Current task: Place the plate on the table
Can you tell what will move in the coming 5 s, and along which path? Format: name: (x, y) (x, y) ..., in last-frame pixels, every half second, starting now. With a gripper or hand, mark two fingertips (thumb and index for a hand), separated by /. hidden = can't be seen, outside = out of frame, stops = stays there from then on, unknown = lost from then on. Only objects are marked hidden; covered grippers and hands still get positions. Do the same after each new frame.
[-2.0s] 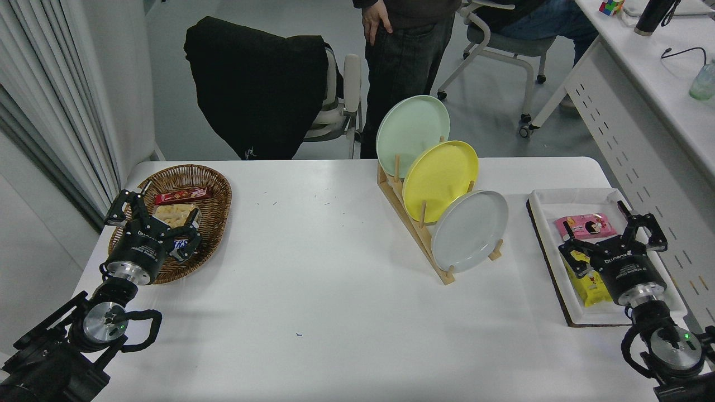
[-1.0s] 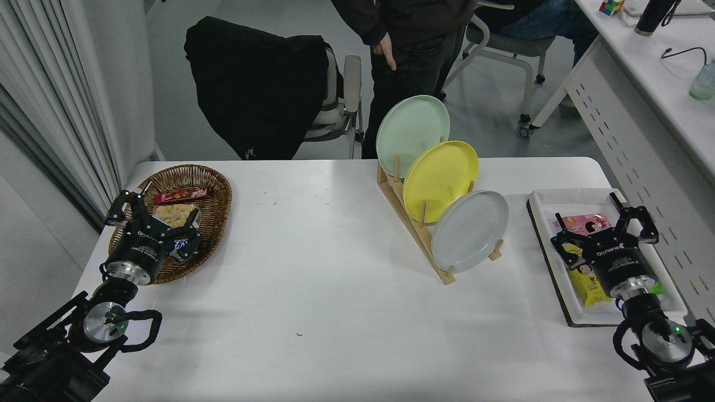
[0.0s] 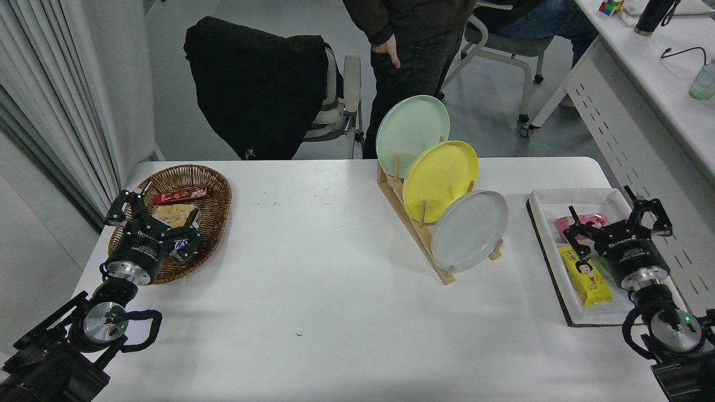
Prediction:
bystander's hand: (390, 51)/(399, 67) (386, 47)/(394, 61) stops
robot's right gripper: (630, 191)/(579, 208) (637, 181)/(586, 204) (623, 173)/(582, 208) (599, 168)/(574, 212) (571, 163)/(561, 211) (570, 156)/(562, 205) (582, 167)/(574, 215) (588, 164)/(580, 213) (585, 155)/(580, 204) (558, 141)/(555, 191) (551, 141)/(549, 189)

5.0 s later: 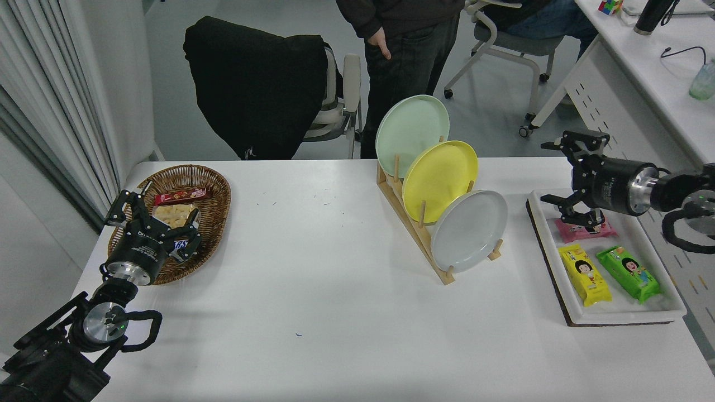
robot's right gripper: (550, 141)/(548, 189) (500, 152)/(502, 198) (488, 155)/(491, 202) (494, 153)/(496, 198) (471, 163)/(474, 210) (477, 157)/(488, 201) (486, 145)/(497, 188) (471, 161)/(478, 204) (474, 160)/(477, 195) (472, 163)/(475, 193) (473, 170)/(477, 199)

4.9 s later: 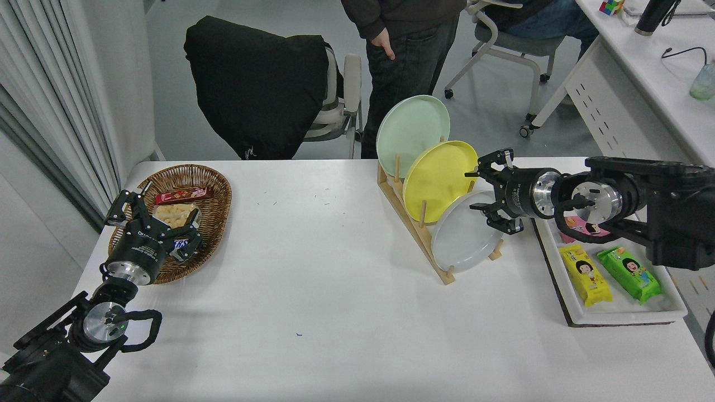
robot's right gripper: (473, 170)/(476, 199) (473, 173)/(476, 197) (469, 174)/(472, 195) (470, 179)/(473, 199) (469, 179)/(470, 192) (469, 184)/(471, 196) (469, 187)/(471, 195) (469, 187)/(470, 194) (469, 190)/(469, 193) (471, 187)/(471, 187) (471, 176)/(471, 176)

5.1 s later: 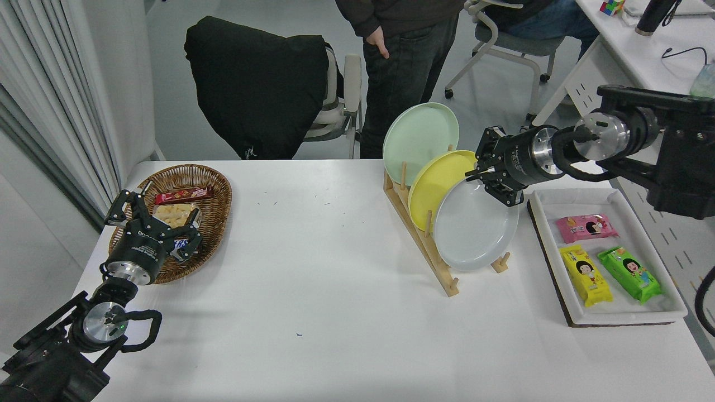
grey plate: (476, 222) (478, 189) (476, 147) (447, 142) (396, 186) (366, 233) (341, 270) (344, 290) (363, 288) (359, 283) (341, 282)
bystander's hand: (382, 44)/(388, 58) (377, 40)/(381, 55) (389, 23)/(392, 36) (410, 7)/(406, 16) (409, 17)/(399, 25) outside outside (433, 88)/(427, 99) stops
robot's right gripper: (471, 172)/(471, 172) (472, 139)/(472, 139) (473, 86)/(473, 86) (438, 66)/(438, 66) (378, 124)/(378, 124) (337, 177)/(337, 177) (314, 217)/(314, 217) (334, 237)/(334, 237) (358, 236)/(358, 236) (367, 233)/(367, 233) (352, 230)/(352, 230)

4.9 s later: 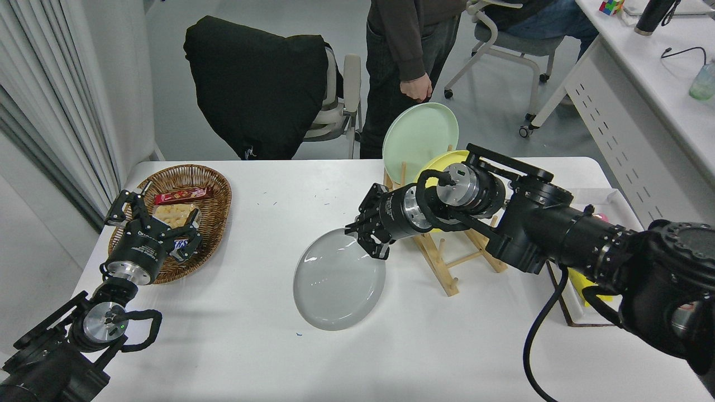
grey plate: (340, 279) (347, 294) (358, 316) (349, 315) (346, 316) (349, 327) (347, 332) (351, 334) (354, 333) (359, 331) (364, 329)
robot's right gripper: (351, 229)/(351, 229) (369, 247)/(369, 247) (383, 270)/(383, 270) (371, 283)/(371, 283) (383, 285)/(383, 285) (387, 298)/(387, 298) (384, 302)/(384, 302) (389, 305)/(389, 305) (391, 305)/(391, 305) (405, 295)/(387, 311) (409, 287)/(387, 306)

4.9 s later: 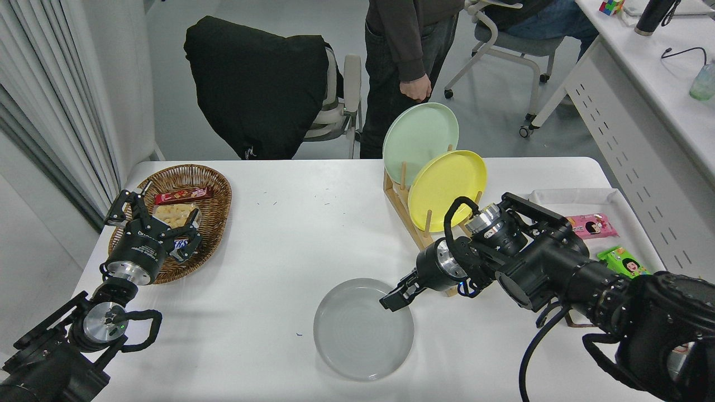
robot's right gripper: (410, 288)/(388, 307) (405, 270)/(383, 294) (393, 233)/(374, 268) (392, 185)/(387, 229) (357, 145)/(361, 194) (364, 92)/(369, 145) (431, 32)/(417, 87) (484, 7)/(467, 65) (522, 27)/(504, 81) (545, 45)/(514, 91) (580, 101)/(541, 135)

